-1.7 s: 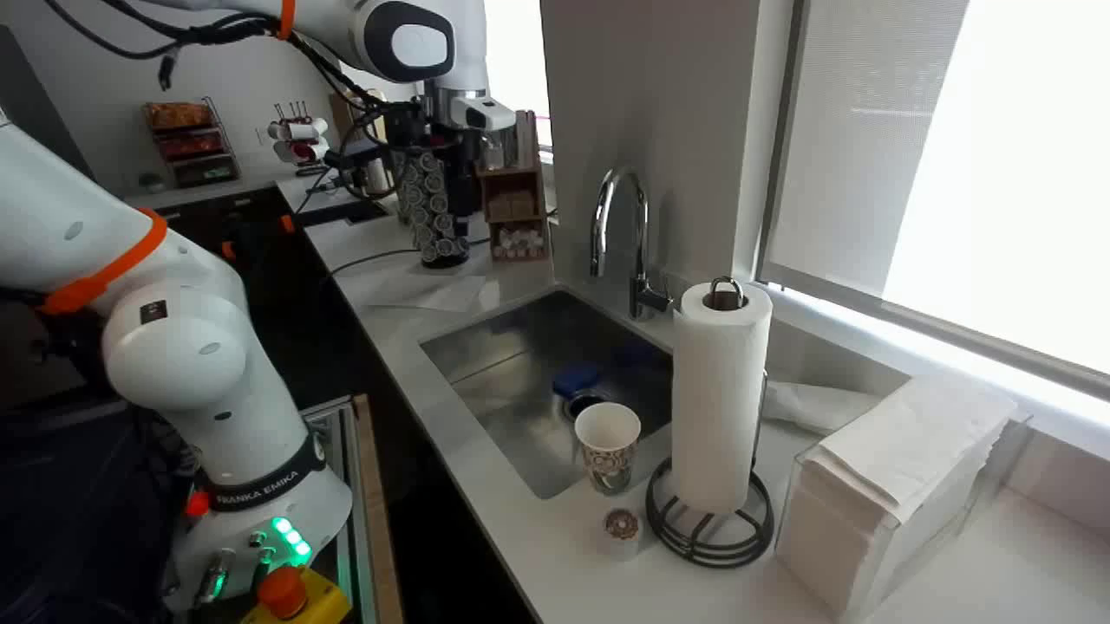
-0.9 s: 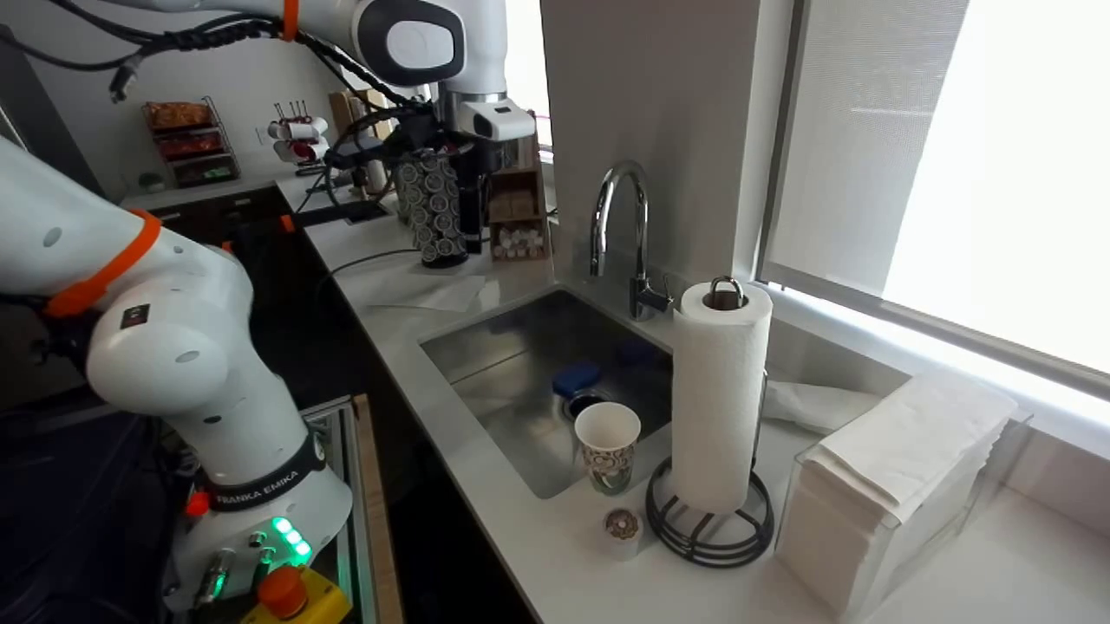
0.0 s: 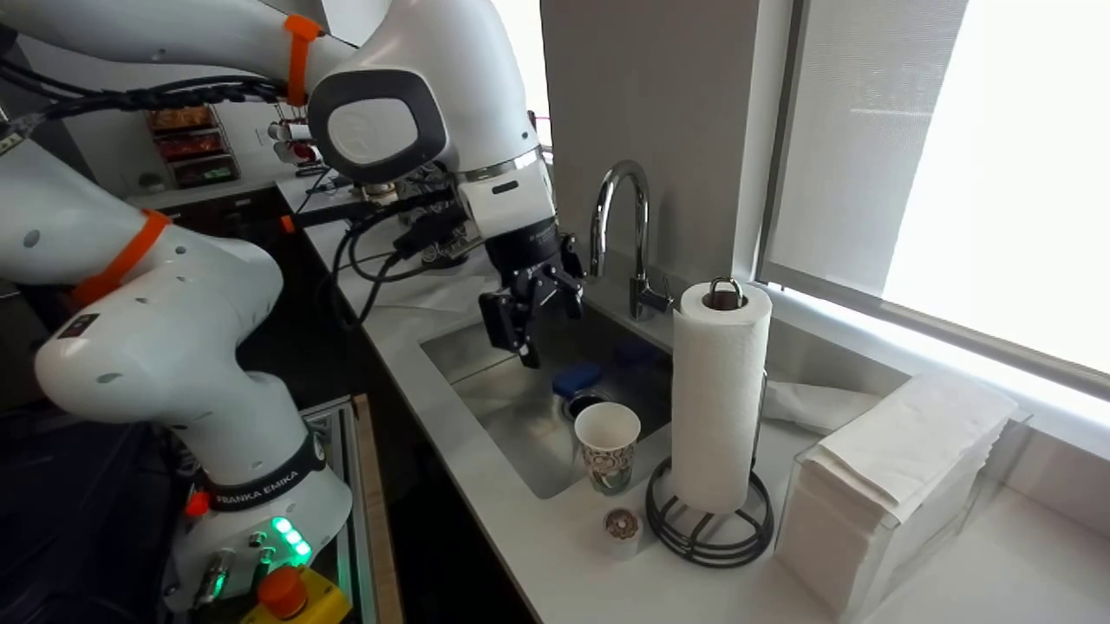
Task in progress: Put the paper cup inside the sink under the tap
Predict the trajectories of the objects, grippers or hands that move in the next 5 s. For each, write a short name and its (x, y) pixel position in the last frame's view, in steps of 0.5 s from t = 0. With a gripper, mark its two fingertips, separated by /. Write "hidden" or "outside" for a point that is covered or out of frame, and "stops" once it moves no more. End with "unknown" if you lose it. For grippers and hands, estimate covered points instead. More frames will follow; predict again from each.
patterned paper cup: (607, 449) (607, 449) (607, 449) (607, 449) (609, 449) (607, 443) (591, 415) (577, 390) (575, 379) (575, 372) (578, 382)
gripper: (535, 366)/(575, 322) (540, 371)/(579, 327) (554, 420)/(593, 373) (572, 451)/(592, 424) (585, 456)/(597, 438) (595, 450)/(599, 443) (592, 434)/(593, 432) (566, 379)/(566, 378) (558, 365)/(558, 364) (574, 367)/(574, 366) (577, 384)/(577, 383)

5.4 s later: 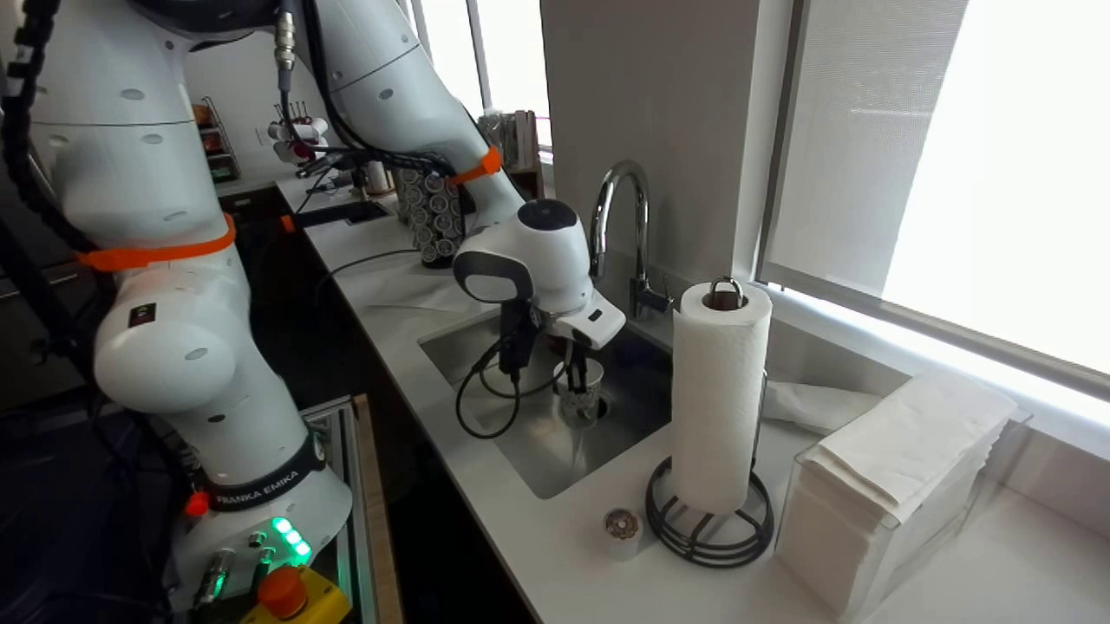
patterned paper cup: (578, 392) (581, 385) (588, 401) (595, 413) (597, 418) (597, 418) (597, 418) (598, 419) (602, 423) stops
gripper: (580, 391)/(579, 389) (583, 378)/(583, 377) (593, 399)/(592, 397) (601, 414)/(601, 413) (602, 417)/(601, 416) (602, 417)/(601, 416) (602, 417)/(601, 416) (601, 416)/(601, 414) (609, 421)/(609, 419) (615, 425)/(612, 417) (620, 434)/(608, 405)

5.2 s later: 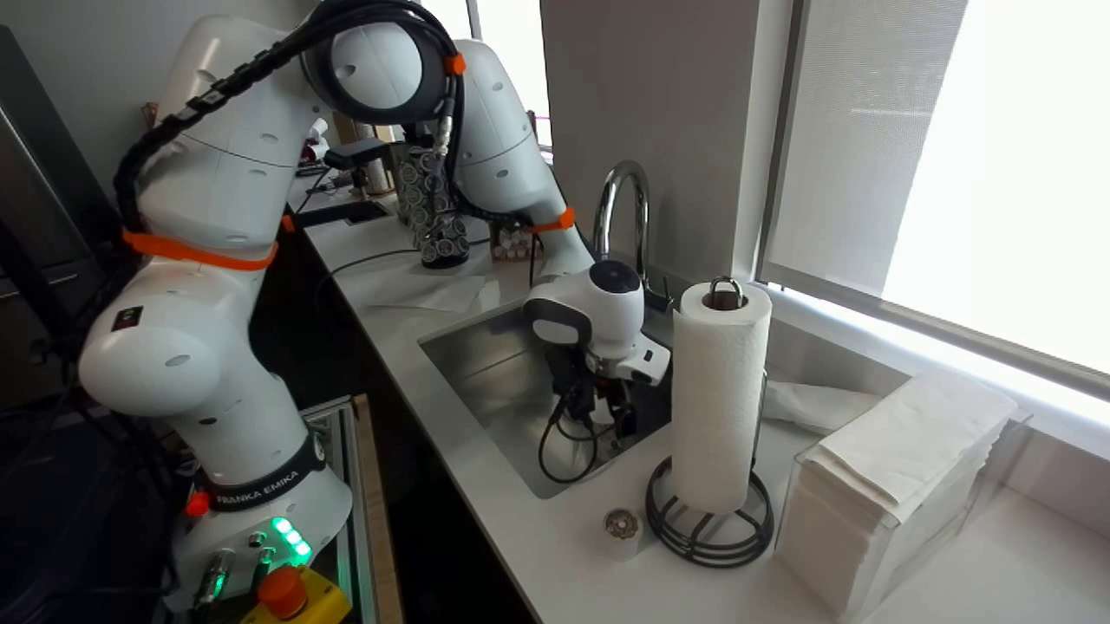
gripper: (620, 434)/(602, 399) (609, 425)/(585, 393) (582, 426)/(555, 397) (566, 436)/(539, 406) (566, 436)/(539, 406) (578, 437)/(544, 415) (584, 448)/(546, 432) (587, 452)/(560, 444) (594, 450)/(591, 450) (603, 447)/(602, 447) (598, 439)/(598, 439)

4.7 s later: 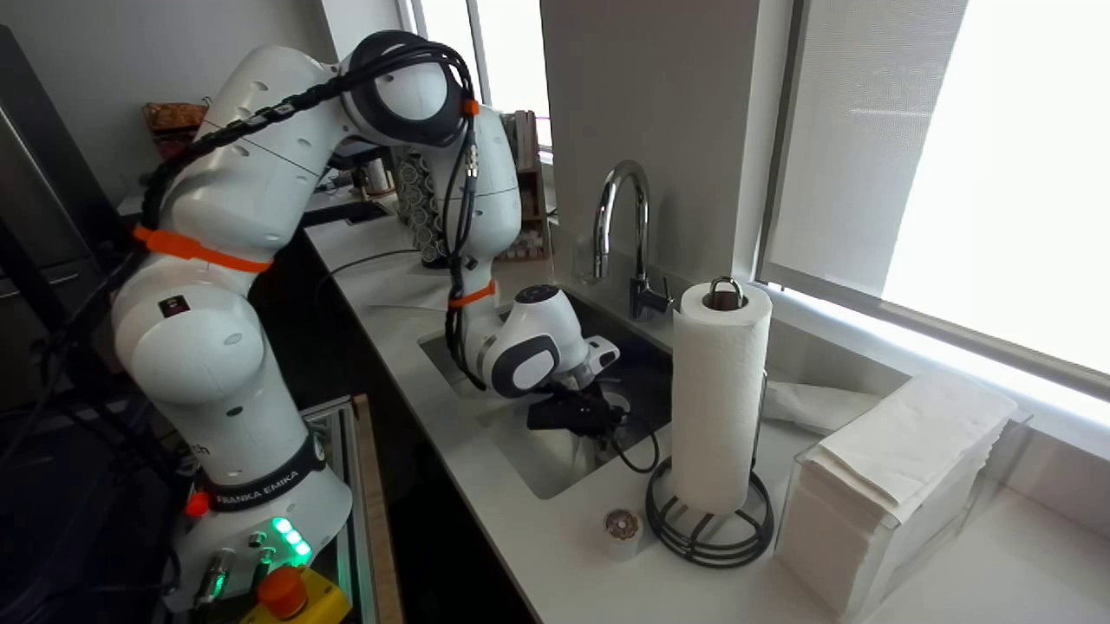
gripper: (602, 445)/(601, 445) (598, 438)/(598, 438) (602, 441)/(601, 441) (600, 457)/(600, 457) (603, 454)/(602, 454) (588, 445)/(588, 445) (597, 431)/(597, 430) (620, 418)/(620, 418) (638, 413)/(638, 412) (653, 418)/(653, 418) (648, 432)/(648, 431)

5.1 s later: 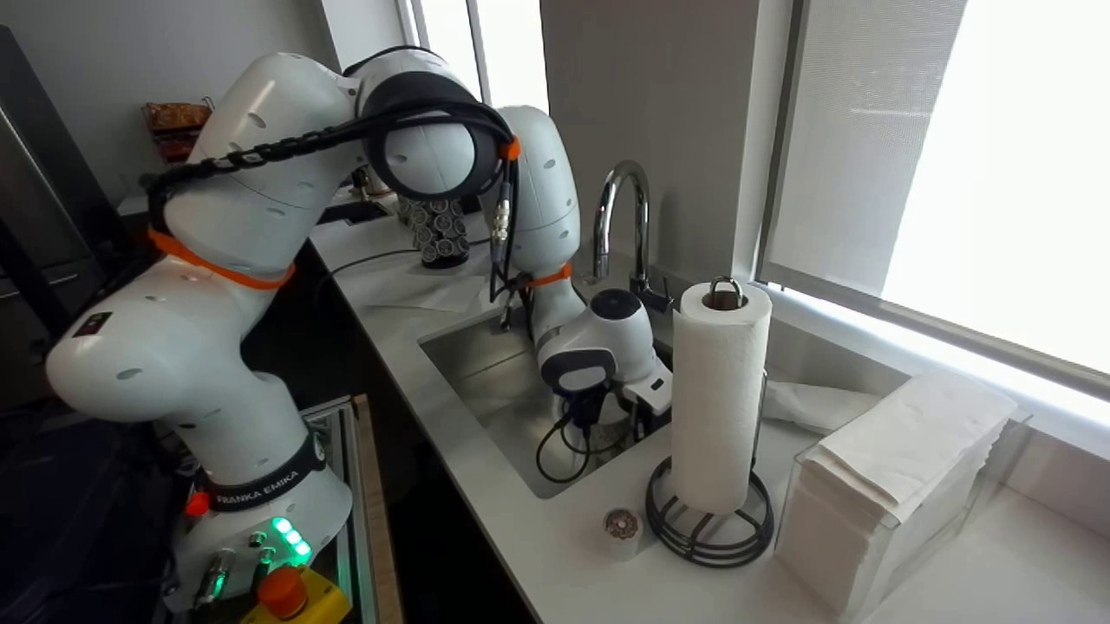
gripper: (646, 435)/(646, 434) (640, 436)/(640, 435) (637, 438)/(637, 438) (632, 438)/(632, 438) (625, 436)/(625, 436) (623, 436)/(623, 436) (628, 441)/(628, 441) (640, 427)/(640, 427) (645, 408)/(645, 407) (640, 391)/(639, 391) (617, 395)/(616, 394)

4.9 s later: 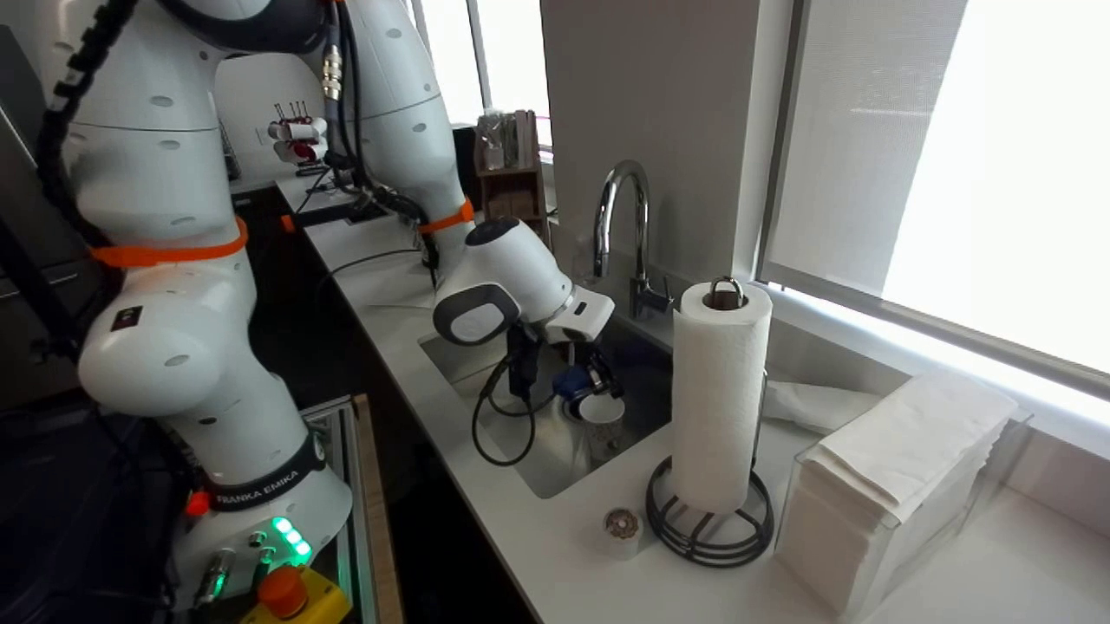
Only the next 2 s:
gripper: (618, 393)/(617, 393) (593, 401)/(591, 398) (543, 340)/(522, 325) (474, 244)/(447, 228) (452, 212)/(430, 197)

